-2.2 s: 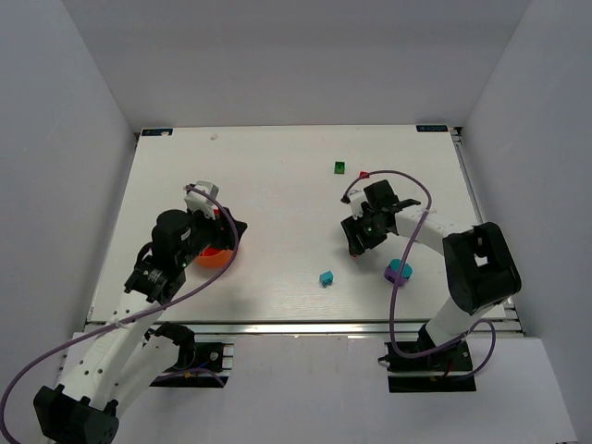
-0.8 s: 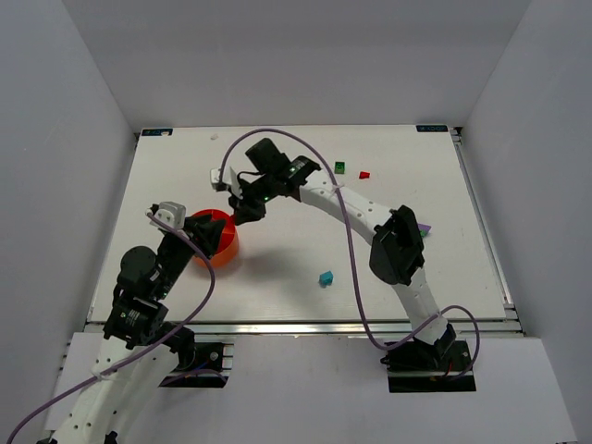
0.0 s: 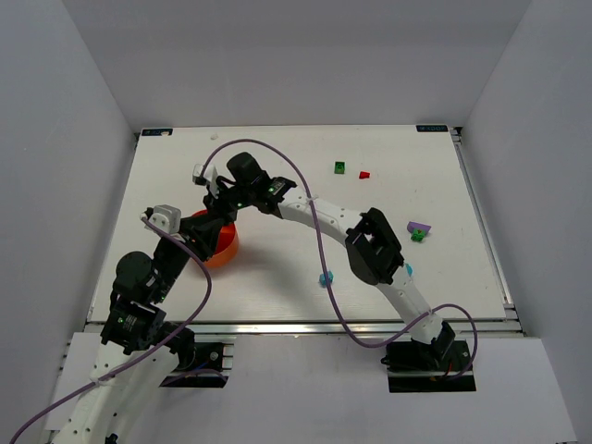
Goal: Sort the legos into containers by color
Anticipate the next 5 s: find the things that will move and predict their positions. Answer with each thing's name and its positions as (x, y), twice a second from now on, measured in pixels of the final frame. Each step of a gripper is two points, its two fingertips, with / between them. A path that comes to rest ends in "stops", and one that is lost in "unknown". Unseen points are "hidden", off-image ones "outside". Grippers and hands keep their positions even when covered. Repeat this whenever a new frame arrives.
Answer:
small red lego: (364, 175) (364, 175) hidden hidden (364, 175) (364, 175) hidden hidden (233, 212) hidden hidden
robot's right gripper: (204, 224)/(205, 219) (205, 220)/(207, 213) (282, 160)/(284, 159) (352, 164)/(369, 160) (359, 173)/(374, 165) (364, 181)/(375, 169) (361, 178)/(365, 172) (353, 183)/(354, 180) (233, 216)/(232, 211) (200, 223)/(201, 219) (197, 229)/(198, 217)

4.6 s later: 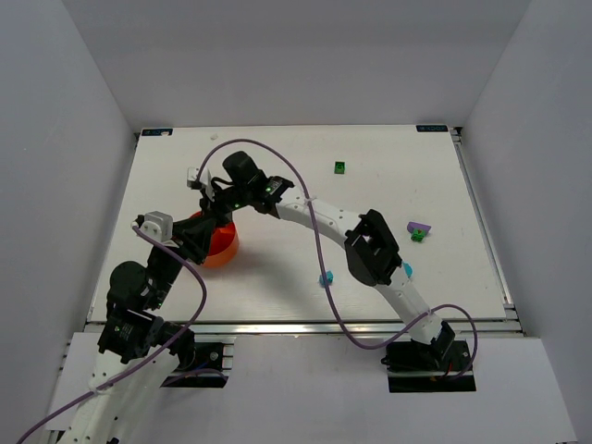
robot's left gripper: (202, 214)/(213, 217) (205, 214)/(213, 217) (269, 238)/(281, 244) (316, 264)/(332, 276) (323, 264)/(336, 280) (319, 267)/(324, 272) (250, 223)/(257, 225) (223, 228)/(230, 231) (216, 228)/(233, 235) (261, 225)/(262, 226) (284, 246)/(298, 261)
robot's right gripper: (198, 226)/(198, 222) (200, 222)/(200, 218) (325, 167)/(339, 156) (397, 199)/(400, 199) (403, 202)/(406, 201) (404, 206)/(406, 205) (404, 207)/(406, 206) (404, 207)/(405, 207) (402, 208)/(406, 207) (398, 217)/(403, 213) (420, 229)/(435, 220)

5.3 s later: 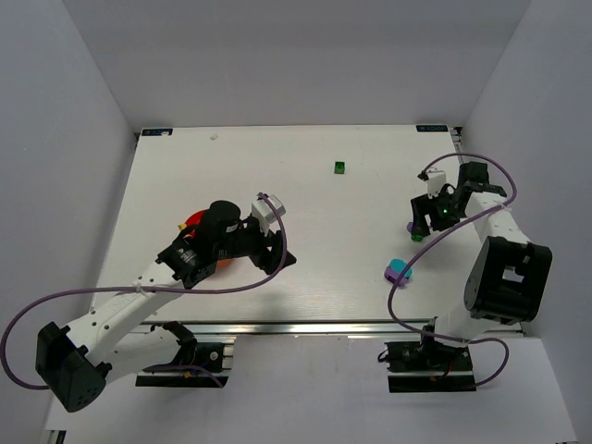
rounded teal lego: (401, 268) (401, 268) (401, 268) (399, 268) (396, 268) (395, 268) hidden hidden hidden hidden (350, 225)
rounded purple lego: (396, 276) (396, 276) (396, 276) (394, 275) (391, 274) (390, 274) (388, 273) (385, 269) (372, 258) (358, 246) (344, 234)
robot's left gripper: (282, 242)/(296, 259) (281, 241)/(295, 258) (280, 240)/(294, 257) (279, 242)/(294, 259) (280, 243)/(294, 259) (280, 244)/(295, 260) (280, 245)/(295, 262) (284, 247)/(298, 263) (320, 243)/(332, 251) (335, 222)/(349, 225) (341, 224)/(348, 224)
robot's right gripper: (412, 233)/(430, 225) (414, 267)/(411, 239) (414, 286)/(405, 259) (408, 280)/(396, 255) (403, 277)/(390, 252) (403, 277)/(389, 253) (398, 277)/(385, 254) (394, 273)/(384, 254) (369, 241)/(366, 217) (350, 242)/(353, 218) (347, 239)/(352, 215)

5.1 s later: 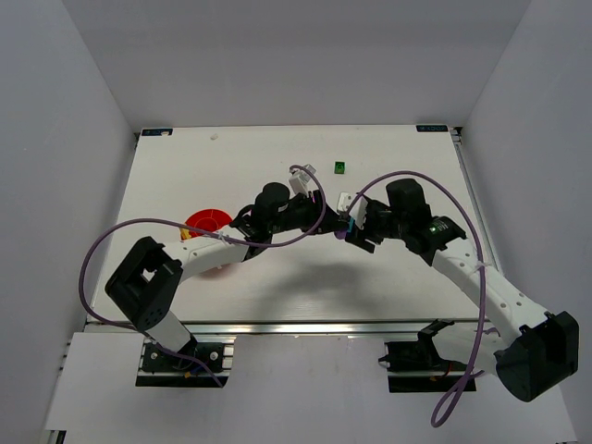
rounded teal lego: (350, 225) (349, 227) (355, 230) (363, 229) stops
rounded purple lego: (340, 231) (324, 231) (273, 226) hidden hidden hidden hidden hidden hidden hidden hidden
robot's left gripper: (341, 224)/(348, 224) (325, 220)/(334, 221) (266, 217)/(277, 218) (221, 244)/(234, 243) (213, 254)/(226, 253) (213, 254)/(226, 253) (213, 254)/(226, 253) (214, 252)/(227, 252) (221, 222)/(233, 222) (227, 197)/(239, 201) (224, 201)/(235, 205)
robot's right gripper: (347, 238)/(353, 215) (348, 237)/(357, 216) (351, 243)/(363, 223) (358, 238)/(372, 221) stops

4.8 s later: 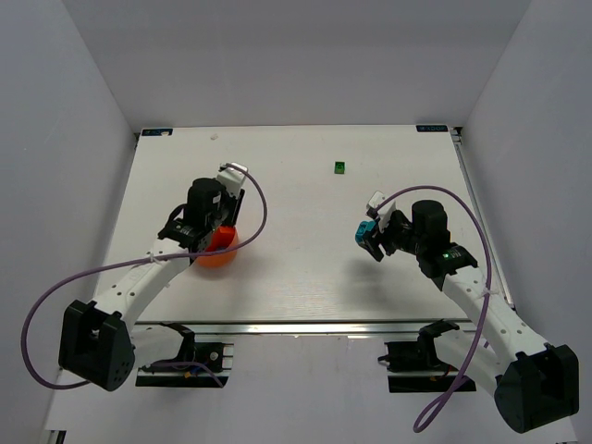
rounded teal lego: (365, 232) (365, 232) (365, 232) (362, 238) (331, 247) (292, 252) hidden (256, 227) (241, 229) (226, 232) (222, 233)
robot's left gripper: (225, 202)/(236, 206) (221, 204)/(232, 208) (218, 207)/(231, 211) (215, 205)/(234, 212) (239, 185)/(247, 187) (255, 231)/(271, 231) (253, 233)/(269, 230) (257, 234)/(266, 231) (249, 227)/(257, 226) (210, 230)/(222, 233) (213, 230)/(223, 236)
robot's right gripper: (359, 241)/(373, 223) (359, 241)/(372, 223) (360, 241)/(373, 223) (360, 241)/(372, 223) (332, 266)/(333, 243) (277, 255)/(276, 231) (262, 244)/(266, 221) (260, 244)/(265, 222) (262, 249)/(269, 220) (325, 219)/(325, 219) (340, 212)/(340, 212)

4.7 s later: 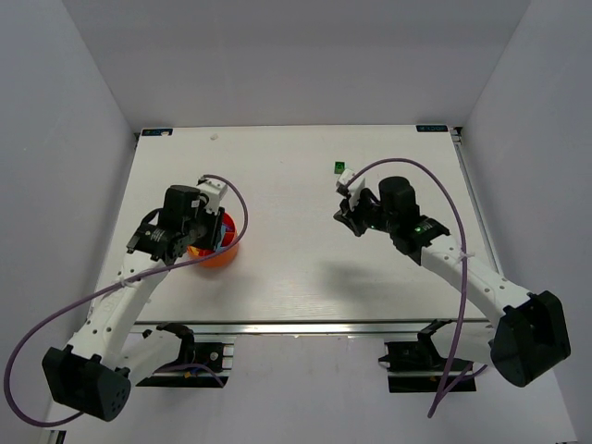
square green lego: (339, 167) (339, 167) (339, 167) (339, 167) (339, 167) (339, 167) (339, 167) (339, 167) (339, 167) (339, 167) (326, 170)
robot's left gripper: (209, 233)/(220, 237) (214, 229)/(223, 235) (213, 229)/(222, 236) (207, 227)/(223, 238) (230, 218)/(230, 218) (252, 220)/(271, 230) (245, 227)/(263, 240) (240, 223)/(259, 236) stops
robot's right gripper: (334, 216)/(334, 216) (342, 210)/(342, 210) (346, 213)/(346, 213) (347, 212)/(347, 212) (347, 213)/(358, 202) (385, 201)/(408, 193) (373, 186)/(385, 180) (337, 168)/(359, 167) (331, 165)/(352, 166) (335, 164)/(345, 165) (329, 172)/(337, 171)

